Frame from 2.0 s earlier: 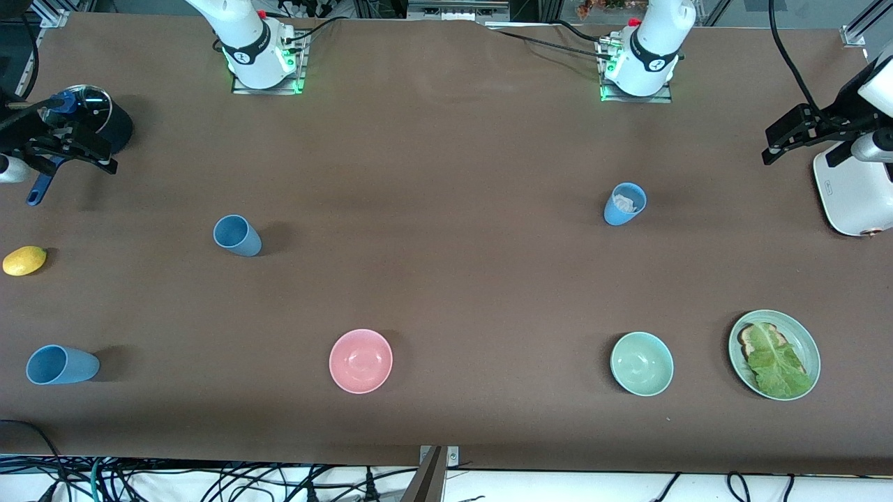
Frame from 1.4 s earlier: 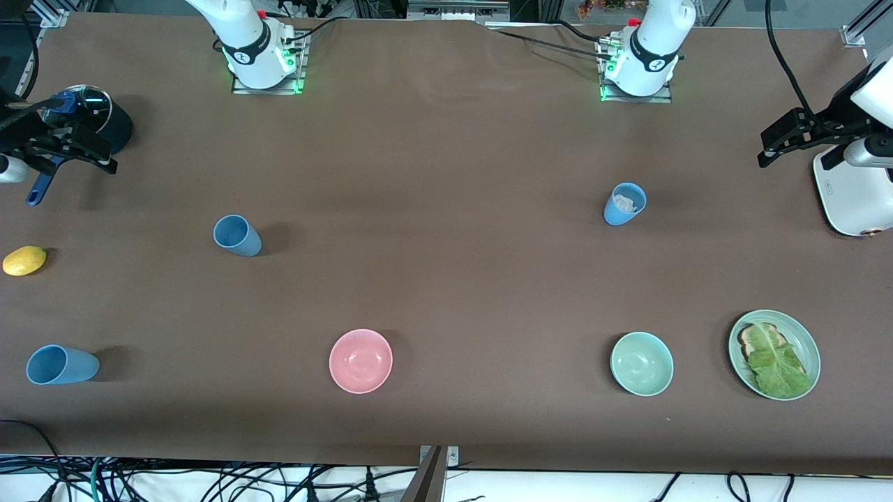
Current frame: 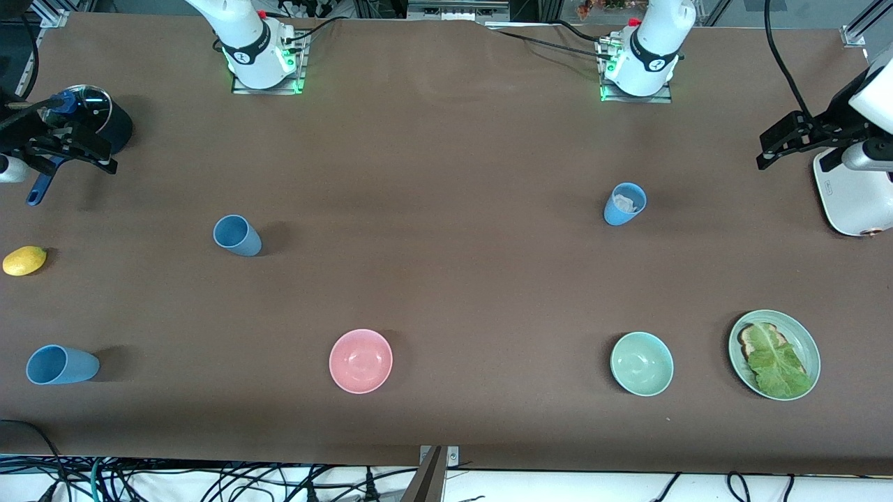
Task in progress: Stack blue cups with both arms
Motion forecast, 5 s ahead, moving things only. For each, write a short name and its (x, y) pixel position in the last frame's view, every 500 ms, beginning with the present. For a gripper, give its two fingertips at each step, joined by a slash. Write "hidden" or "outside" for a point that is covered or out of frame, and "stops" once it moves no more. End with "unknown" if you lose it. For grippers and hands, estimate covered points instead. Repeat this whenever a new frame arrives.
robot's left gripper: (760, 164)/(818, 166) (742, 199)/(798, 202) (723, 248)/(775, 250) (696, 279)/(742, 280) (668, 266)/(709, 267) (652, 236)/(692, 236) (640, 223)/(678, 223) (632, 209)/(669, 209) (636, 201)/(674, 201) (633, 191)/(670, 191) (628, 189)/(665, 190)
robot's right gripper: (56, 171)/(112, 170) (56, 171)/(112, 170) (56, 171)/(112, 170) (60, 176)/(116, 175) (112, 213)/(161, 211) (167, 257)/(209, 253) (183, 246)/(223, 243) (189, 241)/(228, 237) (205, 240)/(221, 239) (213, 239)/(215, 239) (200, 233)/(202, 232)

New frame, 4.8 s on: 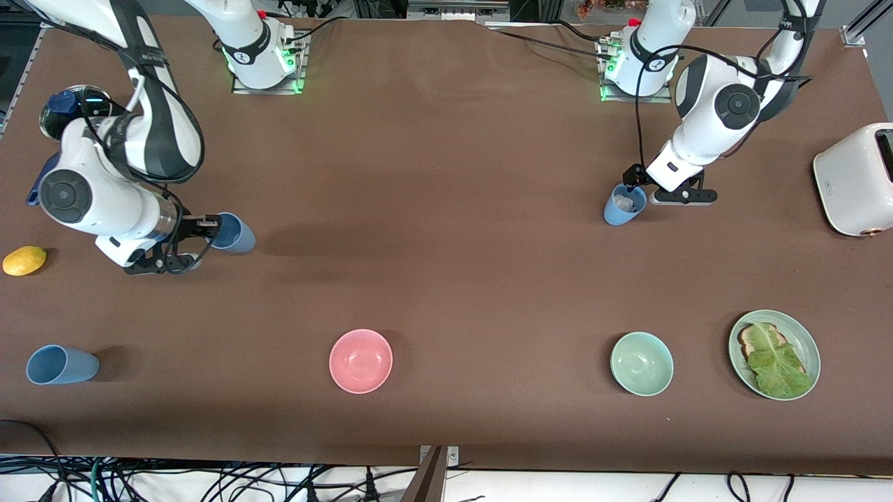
empty blue cup: (232, 233) (213, 224) (207, 220) (202, 215) (201, 215) (201, 215) (201, 215) (201, 215) (202, 215) (227, 213) (277, 205)
blue cup with white contents: (625, 204) (625, 204) (625, 204) (626, 202) (618, 216) (574, 214) (518, 210) (462, 207) (450, 218) (446, 224) (446, 225)
robot's left gripper: (629, 188)/(666, 189) (624, 197)/(660, 198) (624, 201)/(651, 202) (636, 205)/(639, 205) (631, 217)/(633, 217) (583, 214)/(585, 214) (515, 203)/(517, 203) (471, 203)/(473, 202) (461, 215)/(463, 214) (457, 220)/(459, 219) (453, 224)/(465, 219)
robot's right gripper: (206, 234)/(209, 234) (186, 227)/(189, 227) (178, 221)/(181, 221) (171, 215)/(174, 215) (172, 216)/(174, 215) (172, 216)/(174, 216) (172, 216)/(174, 216) (172, 216)/(175, 216) (172, 216)/(175, 216) (191, 215)/(194, 215) (258, 202)/(261, 202)

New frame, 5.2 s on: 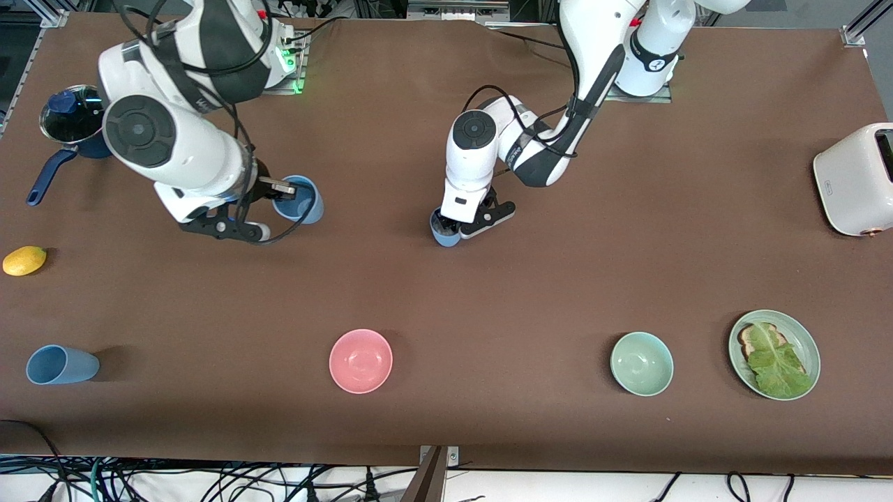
empty blue cup: (299, 201) (353, 202) (383, 205) (424, 204) (433, 205) (441, 207) (448, 209) (448, 214) stops
robot's left gripper: (451, 226)/(472, 216) (451, 223)/(483, 205) (504, 233)/(541, 214) (596, 242)/(640, 229) (676, 245)/(725, 243) (749, 237)/(802, 243) (770, 237)/(827, 248) (765, 235)/(823, 246) (773, 224)/(832, 233) (764, 201)/(823, 210) (766, 181)/(825, 188)
robot's right gripper: (277, 196)/(280, 196) (330, 196)/(333, 196) (362, 198)/(365, 199) (406, 198)/(408, 199) (422, 199)/(425, 199) (429, 198)/(431, 199) (430, 199)/(432, 200) (424, 199)/(436, 203) (407, 197)/(447, 210) (354, 210)/(400, 217) (263, 221)/(314, 224)

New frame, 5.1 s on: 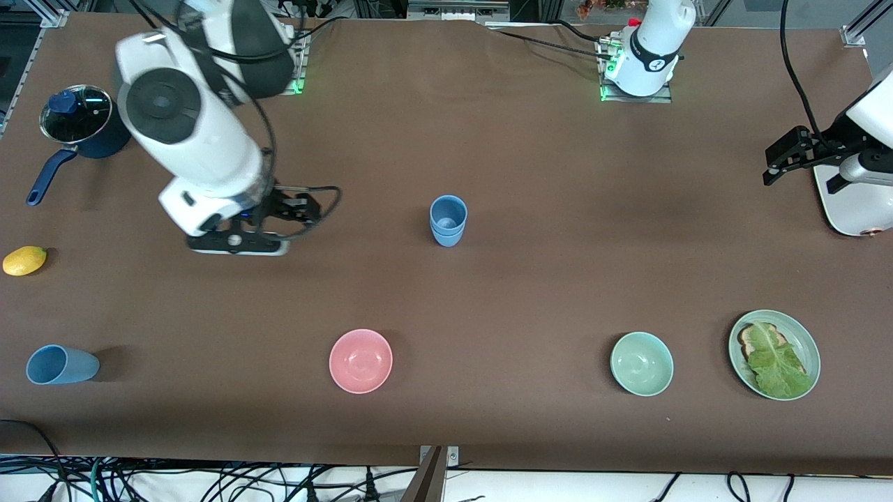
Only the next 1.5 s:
robot's right gripper: (252, 222)/(303, 224) (115, 213)/(171, 211) (71, 163)/(129, 163) (66, 157)/(122, 159)

